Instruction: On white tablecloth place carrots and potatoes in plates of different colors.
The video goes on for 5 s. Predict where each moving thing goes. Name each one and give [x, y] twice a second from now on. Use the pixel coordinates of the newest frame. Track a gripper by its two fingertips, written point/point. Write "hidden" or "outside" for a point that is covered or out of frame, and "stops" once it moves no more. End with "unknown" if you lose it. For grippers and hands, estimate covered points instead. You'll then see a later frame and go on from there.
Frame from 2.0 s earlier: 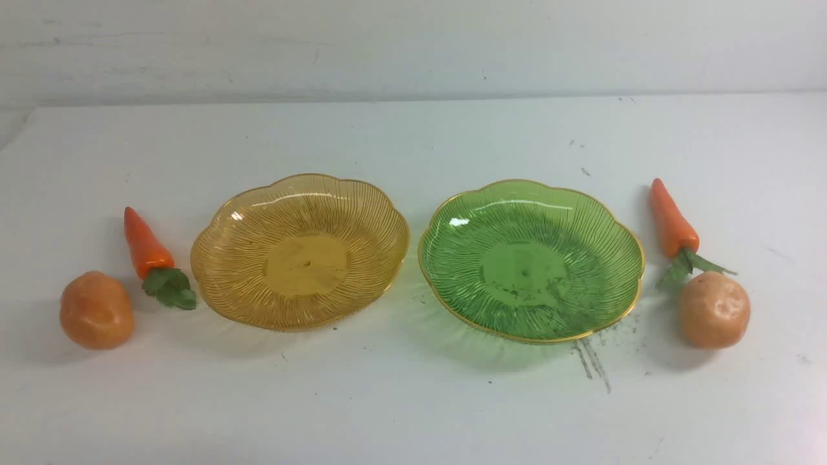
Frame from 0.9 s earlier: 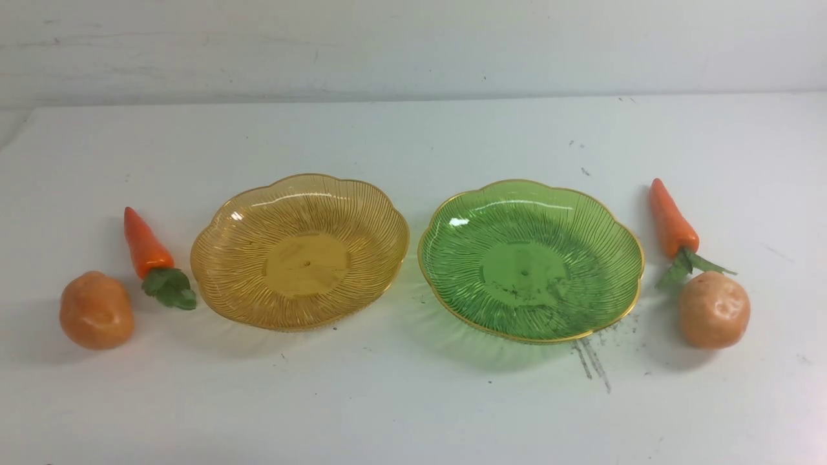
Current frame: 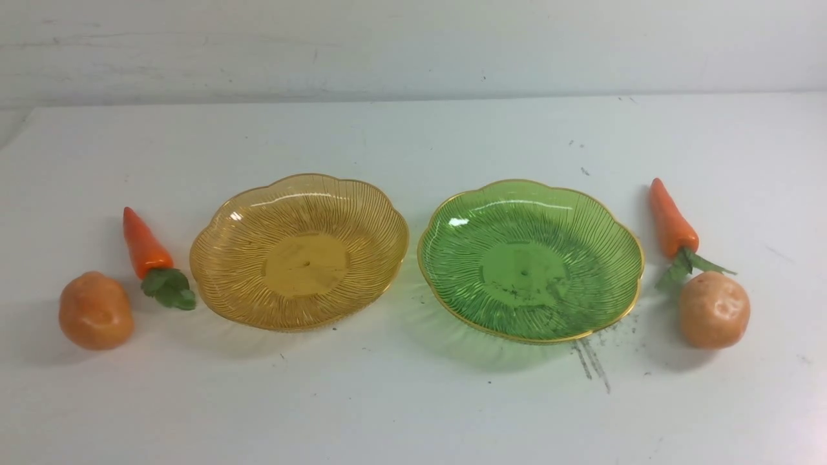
light brown potato: [713, 310] [713, 310] [713, 310] [713, 310] [680, 290] [624, 256] [568, 222] [541, 255] [526, 274] stops
robot's left gripper: outside outside [157, 401]/[157, 401] [155, 400]/[155, 400] [142, 403]/[142, 403] [140, 403]/[140, 403] [139, 384]/[139, 384] [138, 393]/[138, 393] [58, 348]/[58, 348] [23, 279]/[23, 279] [46, 269]/[65, 266]
robot's right gripper: outside outside outside [747, 298]/[801, 311] [708, 322]/[785, 345] [710, 322]/[775, 338] [554, 198]/[602, 213] [531, 253]/[585, 265] [581, 192]/[626, 195] [802, 229]/[802, 229] outside

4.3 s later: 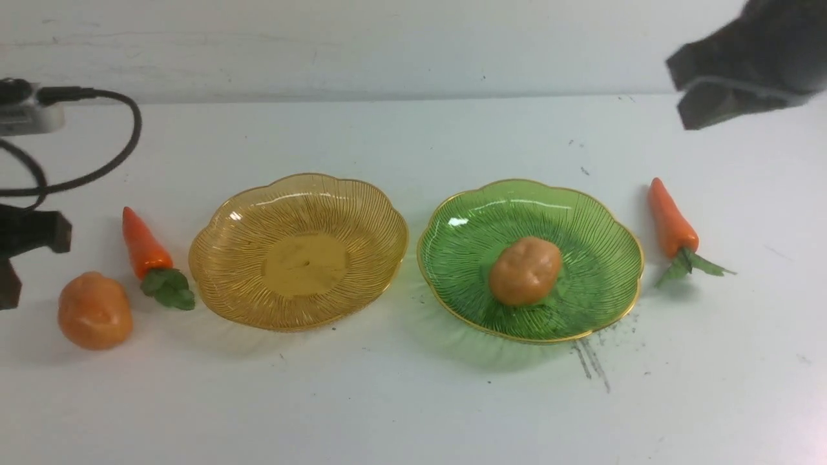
light brown potato: [525, 271] [529, 274] [533, 277] [538, 280] stops
orange-brown potato: [97, 310] [94, 312] [91, 314] [88, 316] [105, 235] [455, 211] [473, 236] [483, 251] stops
carrot with bunched leaves: [154, 260] [154, 260] [154, 260] [154, 260] [154, 260] [154, 260] hidden hidden [154, 260] [152, 260] [162, 199]
robot's left gripper: outside [36, 267]/[37, 267] [39, 275]/[110, 264] [51, 318]/[122, 309] [82, 240]/[146, 230] [441, 189]/[492, 202] [465, 216]/[522, 235] [349, 103]/[357, 105] [119, 168]/[120, 168] [99, 245]/[158, 233] [119, 245]/[154, 239]
robot's right gripper: [734, 156]/[736, 156] outside outside outside outside outside outside outside outside stops

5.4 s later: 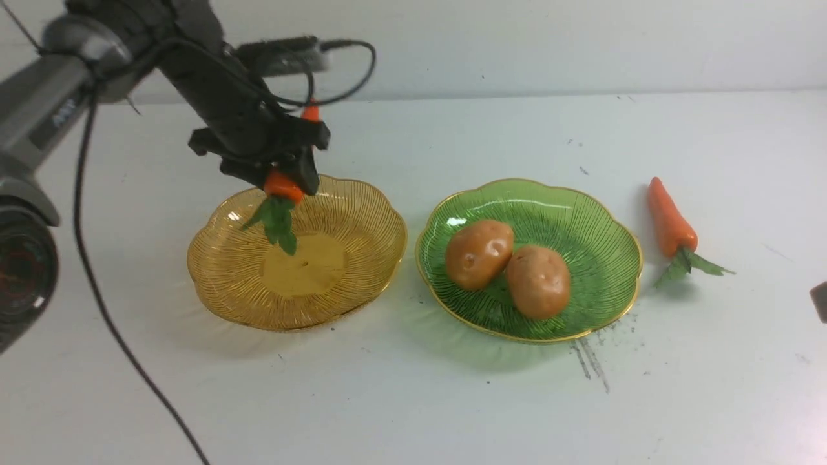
carrot with bunched leaves: [287, 181] [295, 254] [296, 264] [296, 264] [296, 264] [296, 264] [291, 264] [285, 264] stops
carrot with spread leaves: [677, 235] [677, 235] [677, 235] [677, 235] [668, 103] [424, 162] [373, 199] [357, 227] [342, 256] stops
robot's left gripper: [280, 190]/[310, 192] [276, 206]/[323, 211] [258, 127]/[258, 127] [190, 141]/[190, 141] [140, 107]/[140, 107] outside outside outside outside [63, 125]/[63, 125] outside
robot's right gripper: outside outside [742, 211]/[767, 218] [660, 249]/[712, 261] [686, 129]/[713, 136] [392, 166]/[416, 166] [325, 188]/[366, 194] [456, 58]/[466, 60] outside outside outside

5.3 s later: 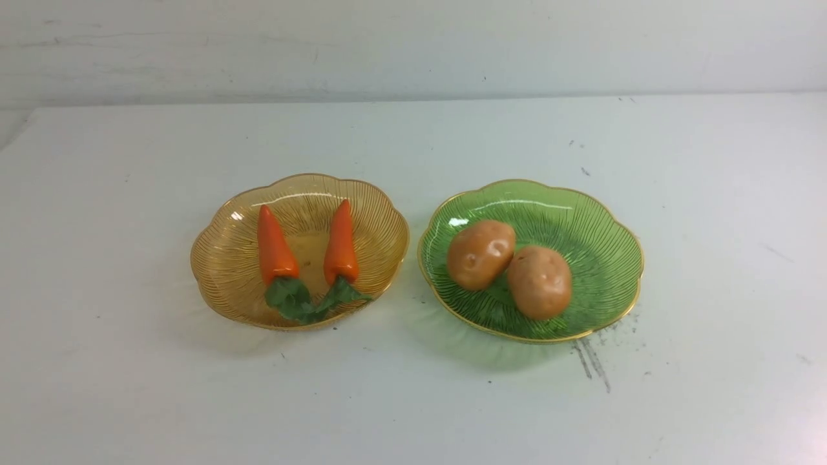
robot's left gripper: outside outside [5, 463]/[5, 463] outside stops

